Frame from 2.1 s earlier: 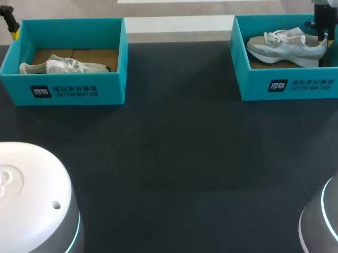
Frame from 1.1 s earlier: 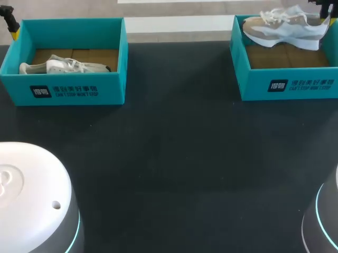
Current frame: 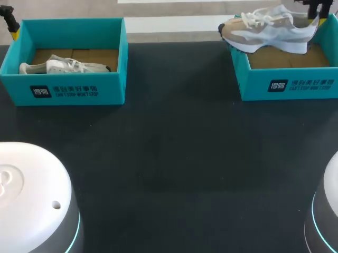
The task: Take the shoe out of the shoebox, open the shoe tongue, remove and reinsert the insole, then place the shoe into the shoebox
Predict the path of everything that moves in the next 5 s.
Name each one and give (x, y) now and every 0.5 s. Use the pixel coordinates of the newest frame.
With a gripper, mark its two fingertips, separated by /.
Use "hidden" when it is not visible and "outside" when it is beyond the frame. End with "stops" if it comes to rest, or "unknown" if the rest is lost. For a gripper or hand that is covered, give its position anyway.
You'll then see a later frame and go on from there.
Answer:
beige and white sneaker: (269, 31) (244, 45) (221, 67) (208, 80) (195, 92) (187, 111) (182, 135) (177, 159) (174, 169) stops
robot's right gripper: (313, 27)/(316, 27) (293, 43)/(296, 43) (272, 65)/(275, 64) (245, 91)/(249, 91) (243, 91)/(247, 90) (234, 117)/(237, 117) (233, 141)/(236, 141) (227, 154)/(230, 153) (221, 157)/(224, 157) (217, 159)/(223, 158) (196, 148)/(225, 146)

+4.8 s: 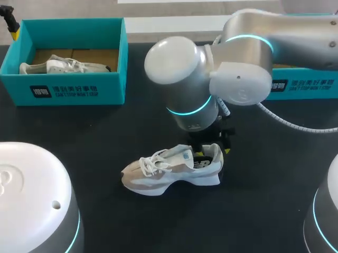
robot's right gripper: (205, 155)/(224, 153) (184, 150)/(217, 149) (183, 161)/(211, 146) (183, 165)/(203, 142) (196, 164)/(204, 138) (212, 166)/(207, 138) (214, 166)/(209, 139) (217, 164)/(212, 136) (227, 165)/(223, 138) (235, 170)/(233, 143) (239, 173)/(237, 147)

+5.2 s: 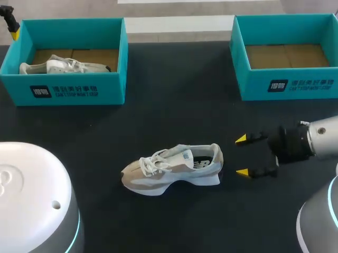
robot's left gripper: (15, 41)/outside (15, 41)/outside (15, 41)/outside (15, 41)/outside (15, 41)/outside (15, 41)/outside (15, 41)/outside (15, 41)/outside (23, 42)/outside (31, 42)/(1, 52) (50, 47)/(23, 61)
robot's right gripper: (238, 174)/(237, 148) (237, 174)/(236, 148) (232, 174)/(233, 149) (220, 175)/(222, 150) (212, 179)/(213, 154) (203, 181)/(203, 156) (200, 182)/(200, 160) stops

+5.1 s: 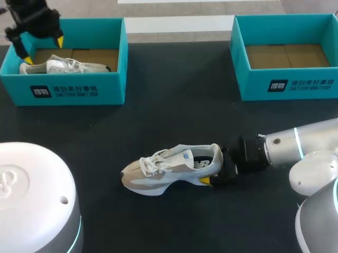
robot's left gripper: (57, 49)/(32, 65) (91, 56)/(79, 77) (132, 71)/(126, 92) (139, 72)/(134, 93) (138, 73)/(137, 94) (142, 82)/(156, 103) (148, 83)/(167, 102) (149, 83)/(167, 102) (147, 84)/(167, 102) (141, 104)/(170, 114) (137, 111)/(168, 111)

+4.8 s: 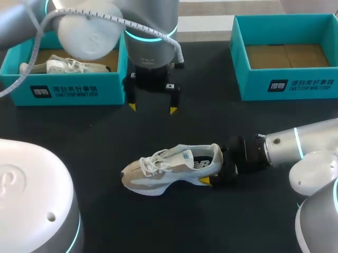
robot's left gripper: (138, 109)/(169, 112) (144, 126)/(176, 127) (155, 146)/(186, 146) (161, 152)/(191, 151) (167, 157)/(197, 156) (165, 159)/(194, 159) (162, 161)/(190, 163) (160, 161)/(184, 164) (166, 164)/(169, 164) (147, 164)/(149, 163) (134, 173)/(135, 172)

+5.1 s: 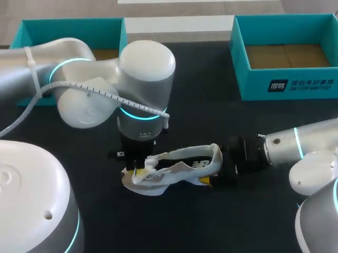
robot's left gripper: (133, 174)/(134, 173) (114, 178)/(134, 174) (102, 176)/(132, 169) (109, 160)/(140, 156) (126, 138)/(155, 145) (157, 123)/(174, 137) (176, 130)/(177, 133) (179, 143)/(179, 143) (182, 140)/(182, 141) (191, 140)/(191, 140) (189, 152)/(189, 152)

